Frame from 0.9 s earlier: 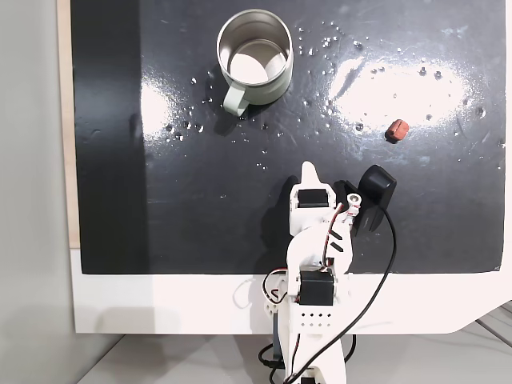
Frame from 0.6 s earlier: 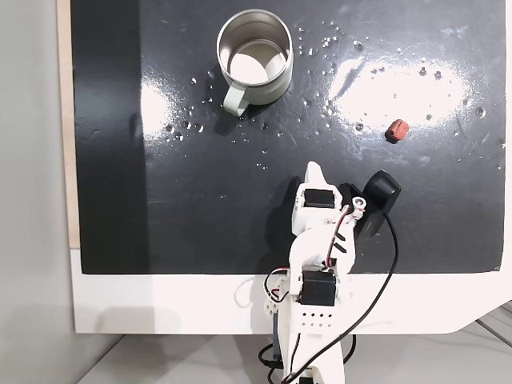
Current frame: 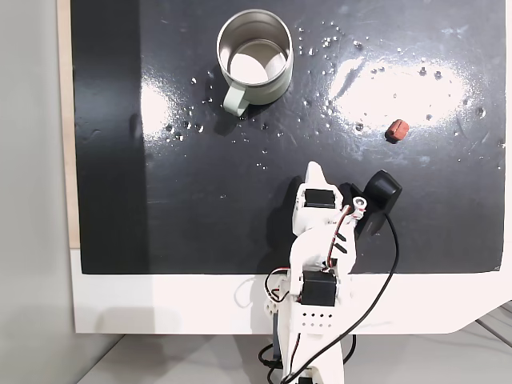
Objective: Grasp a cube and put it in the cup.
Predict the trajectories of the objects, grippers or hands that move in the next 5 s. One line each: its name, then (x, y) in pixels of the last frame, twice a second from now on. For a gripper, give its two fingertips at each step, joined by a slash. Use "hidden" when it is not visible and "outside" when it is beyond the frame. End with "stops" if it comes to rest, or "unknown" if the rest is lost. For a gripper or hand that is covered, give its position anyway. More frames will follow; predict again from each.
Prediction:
gripper: (317, 167)/(317, 167) (327, 168)/(327, 168) (360, 156)/(360, 156) (387, 143)/(387, 143) (402, 138)/(402, 138) (423, 135)/(423, 134) (418, 139)/(440, 97) (413, 143)/(436, 97) (399, 149)/(420, 107) (393, 151)/(411, 110) (389, 153)/(404, 118)

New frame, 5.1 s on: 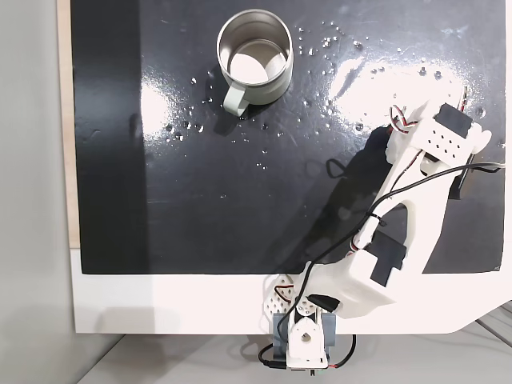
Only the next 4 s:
gripper: (390, 151)/(402, 122) (390, 151)/(394, 140) (395, 150)/(400, 138) (414, 127)/(421, 113) (377, 83)/(382, 67) (311, 28)/(312, 14) (272, 8)/outside (254, 34)/(251, 25) (250, 49)/(238, 19)

